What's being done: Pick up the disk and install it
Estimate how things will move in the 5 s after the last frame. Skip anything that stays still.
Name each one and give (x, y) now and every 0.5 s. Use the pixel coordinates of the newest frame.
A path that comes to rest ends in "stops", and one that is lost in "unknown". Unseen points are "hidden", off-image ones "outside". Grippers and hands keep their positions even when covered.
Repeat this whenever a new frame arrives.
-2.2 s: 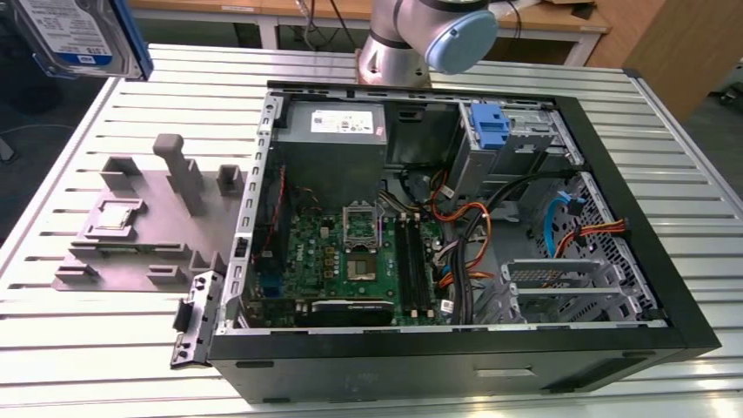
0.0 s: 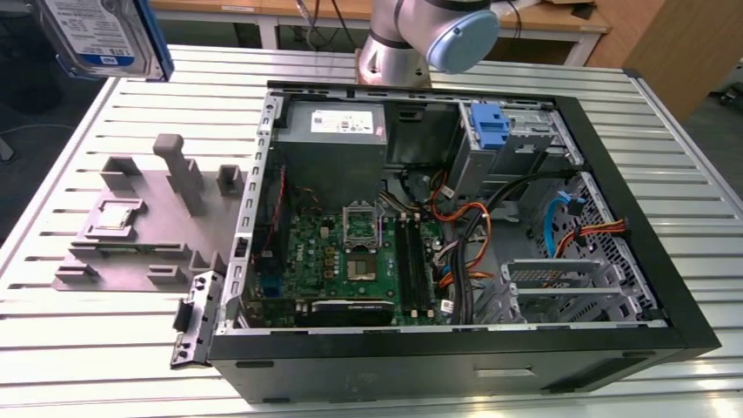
hard drive in blue caddy: (99, 26) (102, 27) (103, 28) (104, 29) (107, 29) (109, 29) (112, 29) (115, 29) (121, 30) (126, 30) (132, 31)

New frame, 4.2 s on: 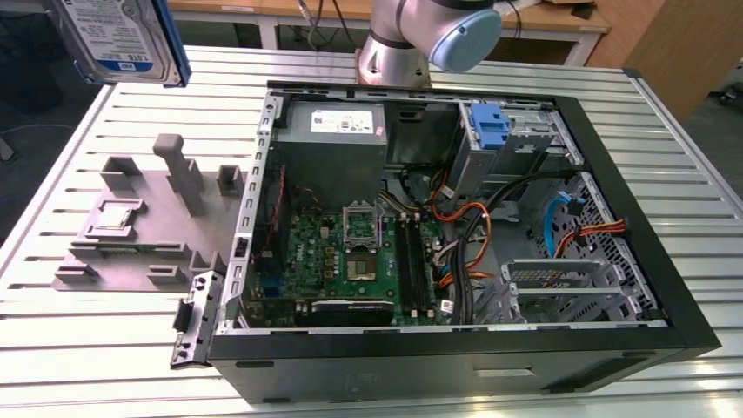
hard drive in blue caddy: (123, 30) (128, 31) (134, 31) (140, 31) (146, 31) (151, 31) (157, 31) (161, 32) (165, 32) (169, 32) (173, 32)

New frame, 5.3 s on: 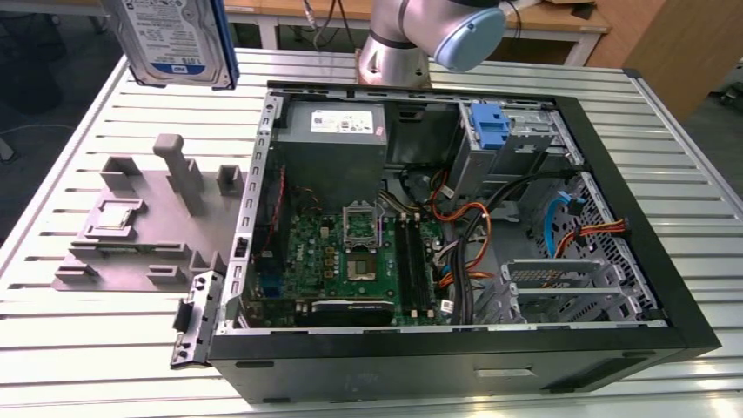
hard drive in blue caddy: (175, 33) (179, 33) (183, 33) (187, 33) (191, 33) (195, 33) (199, 33) (202, 33) (206, 34) (210, 34) (214, 34)

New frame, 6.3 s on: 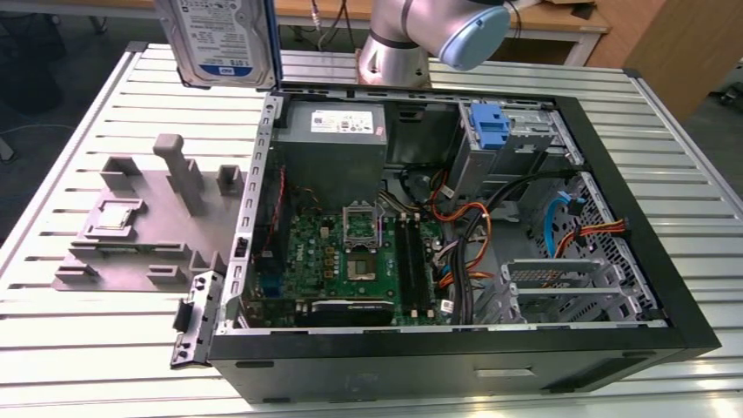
hard drive in blue caddy: (223, 34) (227, 34) (231, 34) (234, 34) (238, 34) (241, 34) (245, 34) (248, 34) (252, 34) stops

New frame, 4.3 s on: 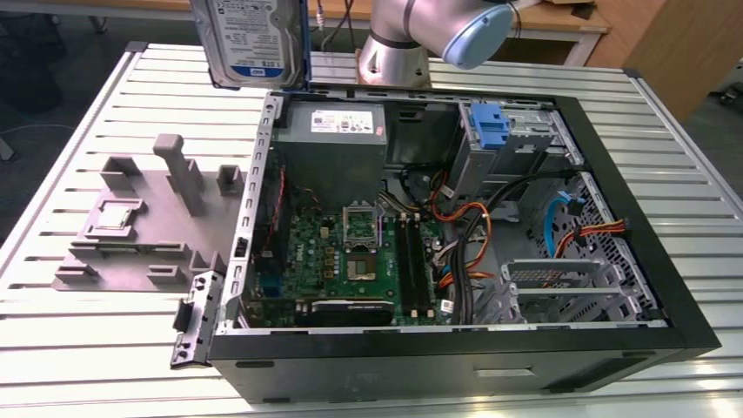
hard drive in blue caddy: (254, 34) (255, 35) (256, 36) (257, 38) (260, 39) (264, 41) (270, 42) (280, 42) (291, 43) (302, 44) (311, 44)

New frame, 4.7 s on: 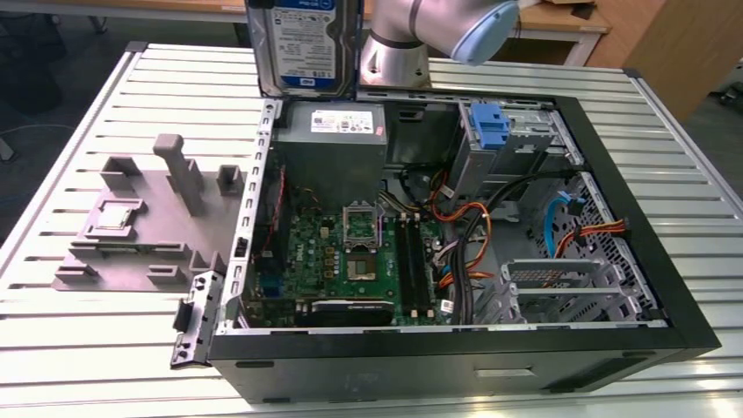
hard drive in blue caddy: (306, 44) (315, 44) (323, 45) (331, 45) (340, 45) (347, 46) stops

